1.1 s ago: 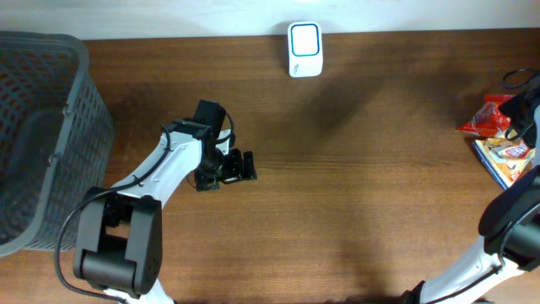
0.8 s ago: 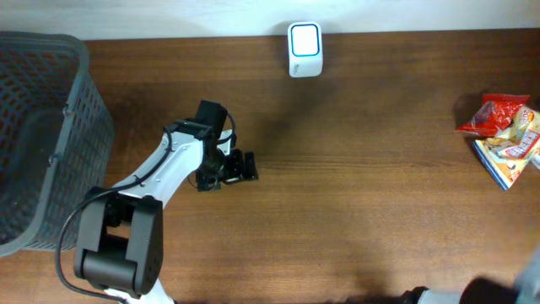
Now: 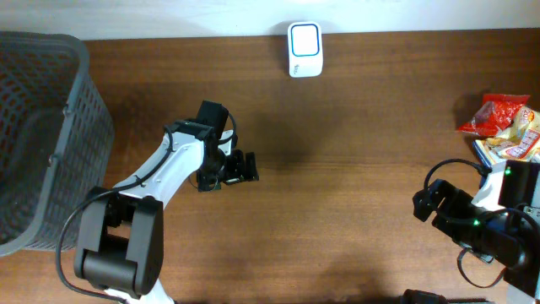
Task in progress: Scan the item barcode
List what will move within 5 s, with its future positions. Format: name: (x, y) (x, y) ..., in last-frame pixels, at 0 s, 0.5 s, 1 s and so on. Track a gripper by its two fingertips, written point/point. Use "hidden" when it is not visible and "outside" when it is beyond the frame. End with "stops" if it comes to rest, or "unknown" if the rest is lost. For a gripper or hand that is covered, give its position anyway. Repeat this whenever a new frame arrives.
robot's left gripper: (222, 187)/(257, 178) (222, 187)/(257, 179) (222, 187)/(257, 179) (222, 187)/(257, 179) (222, 187)/(257, 178) (207, 177)/(245, 173) (180, 191)/(222, 201) (159, 189)/(205, 197) (144, 191)/(189, 192) (138, 192)/(184, 191) (129, 195)/(175, 189)
robot's right gripper: (415, 197)/(457, 223) (400, 201)/(440, 211) (385, 181)/(426, 178) (382, 184)/(422, 183) stops

